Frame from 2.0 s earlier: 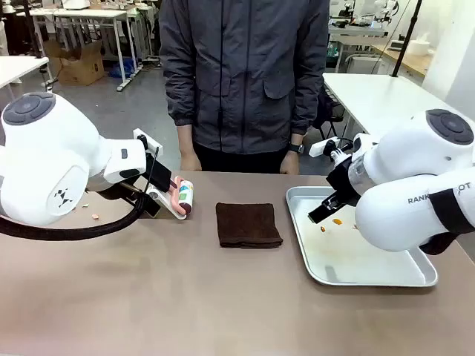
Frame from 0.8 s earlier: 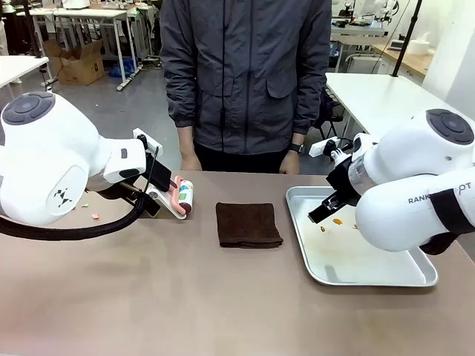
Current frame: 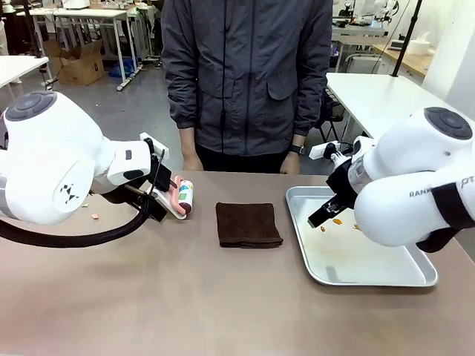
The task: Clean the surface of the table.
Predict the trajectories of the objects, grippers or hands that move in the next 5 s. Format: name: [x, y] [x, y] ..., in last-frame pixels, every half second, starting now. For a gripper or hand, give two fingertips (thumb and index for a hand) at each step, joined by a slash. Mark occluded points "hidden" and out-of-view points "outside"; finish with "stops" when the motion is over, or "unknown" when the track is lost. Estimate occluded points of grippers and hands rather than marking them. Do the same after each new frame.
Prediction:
robot's left gripper: [162, 221]/[137, 204] [140, 217]/[112, 207] [71, 167]/[54, 177] outside outside outside outside outside [73, 122]/[52, 151] [134, 143]/[106, 163] [148, 162]/[120, 180]
robot's right gripper: [335, 208]/[310, 223] [359, 223]/[333, 229] [402, 205]/[393, 195] [459, 200]/[464, 174] outside outside outside [444, 172]/[433, 147] [365, 156]/[342, 135] [307, 196]/[277, 186] [296, 220]/[266, 217]

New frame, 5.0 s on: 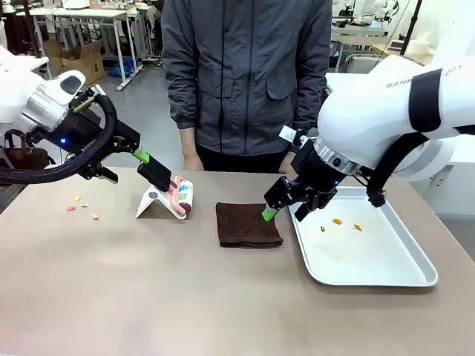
robot's left gripper: [148, 162]/[120, 180] [150, 161]/[122, 179] [155, 155]/[127, 171] [156, 160]/[129, 175] [161, 157]/[137, 172] [161, 162]/[137, 177] [160, 164]/[136, 178] [161, 163]/[137, 177] [160, 166]/[142, 176] [156, 170]/[150, 173] [157, 169]/[151, 173]
robot's right gripper: [296, 220]/[266, 217] [296, 220]/[266, 218] [280, 213]/[248, 208] [274, 212]/[240, 210] [278, 215]/[245, 216] [277, 218]/[245, 219] [274, 221]/[243, 222] [274, 224]/[244, 224] [261, 226]/[255, 226] [257, 224]/[250, 224] [255, 224]/[251, 224]

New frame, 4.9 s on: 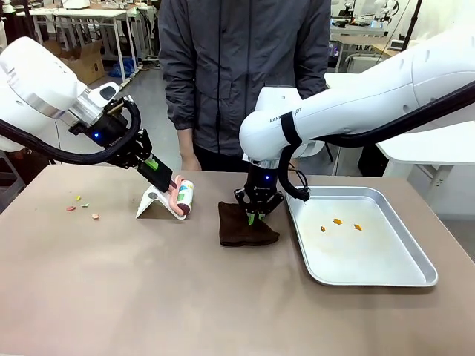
pink lint roller with black handle: [168, 185] [168, 185] [174, 174] [158, 172] [101, 184] [39, 212] [20, 212] [8, 211] stops
dark brown cloth: [246, 225] [246, 225] [246, 215] [260, 201] [325, 206] [390, 198] [410, 208] [422, 214] stops
hand on the left: [200, 174]/[193, 182] [201, 174]/[194, 182] [202, 174]/[194, 182] [202, 174]/[194, 183] [201, 174]/[194, 183] [200, 174]/[193, 183] [200, 174]/[193, 183] [200, 174]/[193, 182] [200, 174]/[193, 182] [192, 139]/[183, 145] [141, 134]/[115, 148]
robot's left gripper: [157, 169]/[151, 173] [157, 168]/[151, 171] [161, 157]/[155, 161] [143, 156]/[140, 162] [76, 164]/[76, 171] outside outside stops
robot's right gripper: [255, 224]/[251, 224] [254, 224]/[250, 223] [246, 203]/[243, 201] [260, 192]/[260, 188] [329, 196]/[330, 192] [407, 194]/[409, 190] [432, 204]/[435, 200] stops

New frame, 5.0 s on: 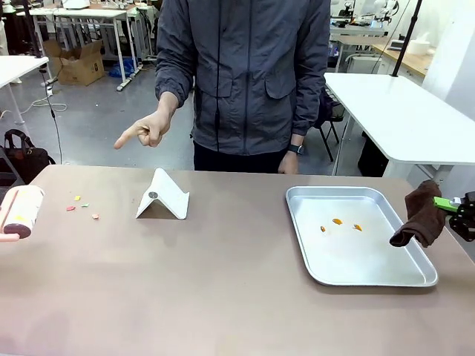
pink lint roller with black handle: [7, 211] [12, 209] [17, 207] [22, 205] [27, 203] [31, 200] [41, 197] [58, 193] [72, 190] [65, 194] [34, 208]
pink paper scrap: [70, 208] [70, 208] [70, 208] [70, 208] [70, 208] [70, 208] [70, 208] hidden [99, 191] [90, 193] [47, 202]
yellow paper scrap: [77, 198] [77, 198] [77, 198] [77, 198] [77, 198] [77, 198] [77, 198] hidden hidden [85, 186] [43, 194]
hand on the left: [141, 134]/[115, 148] [140, 135]/[114, 148] [139, 135]/[113, 149] [138, 136]/[112, 150] [138, 136]/[112, 150] [138, 136]/[113, 150] [161, 146]/[142, 155] [187, 165]/[179, 169] [178, 176]/[171, 183] [187, 180]/[180, 188] [199, 177]/[191, 186]
robot's left gripper: outside outside outside outside outside outside [15, 187]/[11, 194] [39, 181]/[34, 187] [56, 180]/[52, 186] [57, 172]/[52, 178] outside

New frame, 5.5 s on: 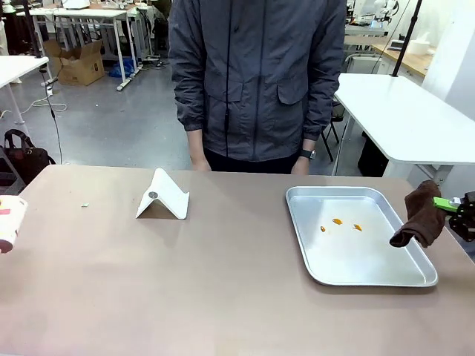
pink lint roller with black handle: [3, 222] [2, 225] [4, 213] [21, 179] [28, 185] [36, 191] [45, 193] [56, 192] [68, 191] [78, 188] [40, 170]
pink paper scrap: [4, 211] [4, 215] [11, 202] [47, 170] [56, 179] [65, 188] hidden hidden hidden hidden hidden
peach paper scrap: hidden hidden hidden hidden hidden hidden hidden hidden hidden [109, 200] [82, 184]
robot's left gripper: outside outside outside outside [11, 170]/[8, 177] [15, 183]/[11, 190] [17, 186]/[13, 193] [18, 188]/[14, 195] [41, 184]/[37, 190] [60, 178]/[56, 184] [13, 162]/[12, 169]

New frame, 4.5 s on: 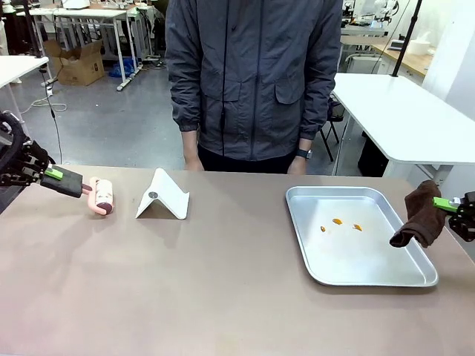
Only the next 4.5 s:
pink lint roller with black handle: [78, 188] [40, 170] [13, 212] [6, 233] [5, 239] stops
dark brown cloth: [422, 215] [422, 215] [422, 215] [422, 215] [422, 215] [422, 215] [420, 216] [411, 218] [390, 208] [387, 205]
peach paper scrap: [109, 200] [82, 184] [30, 226] [16, 248] [13, 254] stops
hand on the left: [203, 174]/[196, 183] [203, 174]/[196, 183] [205, 174]/[198, 183] [206, 173]/[199, 182] [207, 172]/[199, 181] [207, 172]/[200, 180] [207, 171]/[200, 179] [209, 171]/[202, 179] [215, 172]/[207, 180] [209, 172]/[201, 181]
robot's left gripper: [60, 178]/[56, 184] [13, 162]/[12, 169] outside outside outside stops
robot's right gripper: [430, 207]/[432, 203] [430, 207]/[432, 203] [430, 207]/[432, 203] [430, 207]/[432, 203] [430, 207]/[432, 203] [430, 207]/[432, 203] [430, 207]/[432, 203] [418, 209]/[420, 205] [394, 199]/[393, 195] [388, 198]/[385, 196]

